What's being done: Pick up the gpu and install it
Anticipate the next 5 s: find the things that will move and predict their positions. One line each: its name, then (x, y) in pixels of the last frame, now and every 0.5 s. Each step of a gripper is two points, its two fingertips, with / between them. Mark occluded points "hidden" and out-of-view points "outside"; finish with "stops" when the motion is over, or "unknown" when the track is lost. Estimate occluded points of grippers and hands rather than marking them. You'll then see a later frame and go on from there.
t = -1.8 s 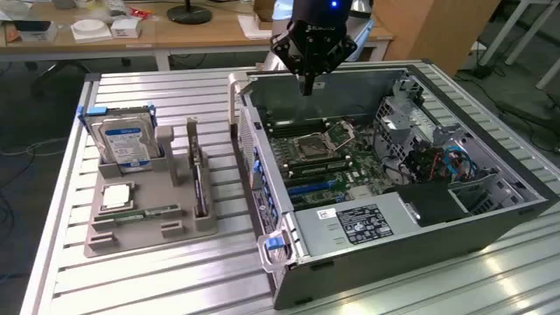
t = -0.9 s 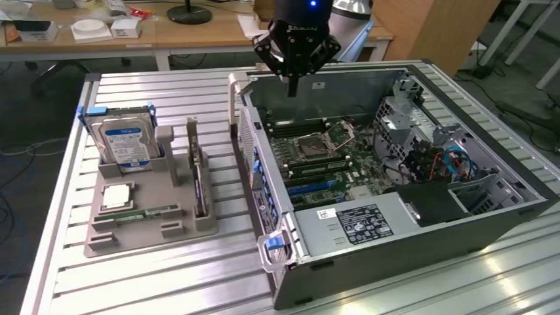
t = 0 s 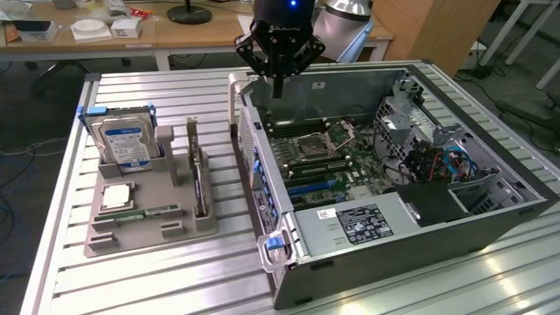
gripper: (274, 97)/(274, 97) (274, 97)/(274, 97) (274, 97)/(274, 97) (272, 97)/(272, 97) (265, 98)/(265, 98) (259, 98)/(259, 98) (254, 99)/(254, 99) (250, 99)/(250, 99) (245, 99)/(245, 99) (241, 100)/(241, 100) (237, 100)/(237, 100)

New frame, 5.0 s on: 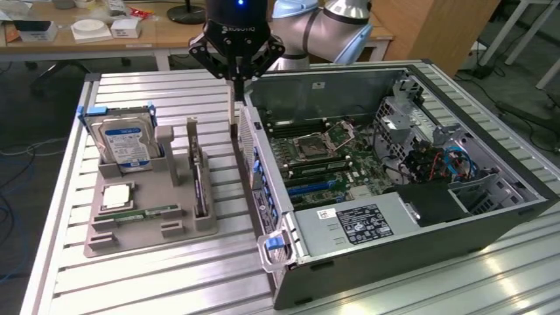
gripper: (237, 100)/(237, 100) (233, 101)/(233, 101) (229, 101)/(229, 101) (224, 101)/(224, 101) (221, 102)/(221, 102) (216, 102)/(216, 102) (212, 103)/(212, 103) (208, 103)/(207, 103) (203, 104)/(203, 104) (197, 104)/(197, 104) (192, 105)/(191, 105)

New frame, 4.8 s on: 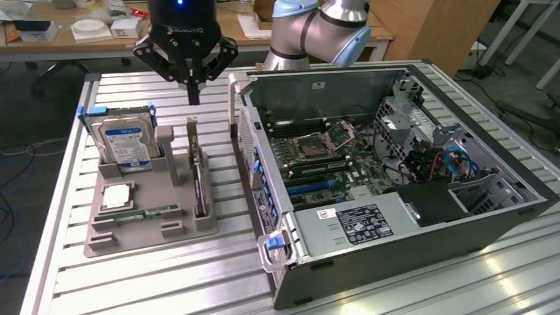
gripper: (194, 104)/(194, 104) (188, 105)/(188, 105) (186, 105)/(185, 105) (186, 105)/(185, 105) (186, 105)/(185, 105) (189, 105)/(182, 106) (193, 105)/(178, 106) (193, 105)/(178, 106) (193, 105)/(178, 106) (192, 105)/(179, 106) (186, 105)/(185, 105)

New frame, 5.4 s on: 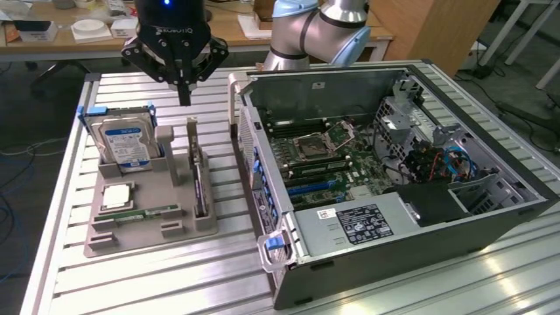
gripper: (186, 105)/(185, 105) (186, 105)/(185, 105) (187, 105)/(184, 105) (194, 105)/(177, 106) (200, 105)/(170, 106) (201, 106)/(167, 109) (201, 111)/(167, 114) (202, 116)/(169, 118) (203, 121)/(170, 124) (204, 126)/(171, 129) (205, 131)/(172, 134)

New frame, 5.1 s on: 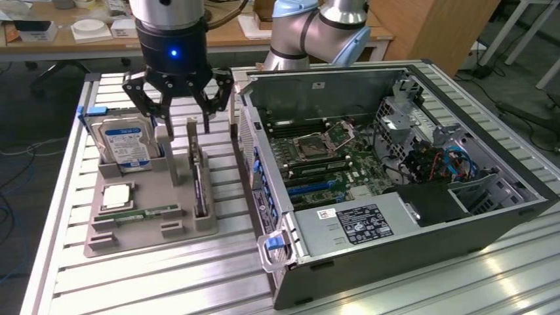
gripper: (205, 131)/(173, 134) (206, 135)/(174, 139) (208, 139)/(176, 142) (209, 141)/(178, 145) (210, 147)/(180, 151) (211, 154)/(180, 158) (211, 158)/(181, 162) (212, 163)/(182, 167) (212, 167)/(182, 171) (210, 170)/(180, 173) (207, 171)/(178, 174)

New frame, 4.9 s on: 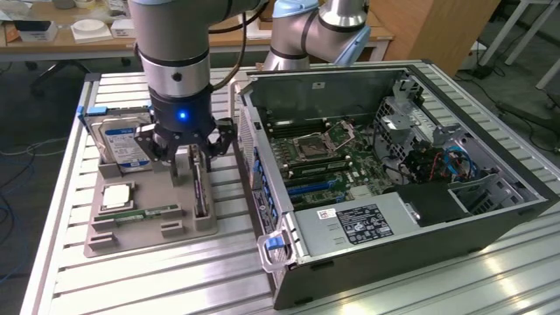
gripper: (207, 171)/(177, 174) (208, 172)/(179, 175) (209, 173)/(180, 176) (209, 176)/(181, 179) (211, 177)/(183, 181) (211, 180)/(183, 183) stops

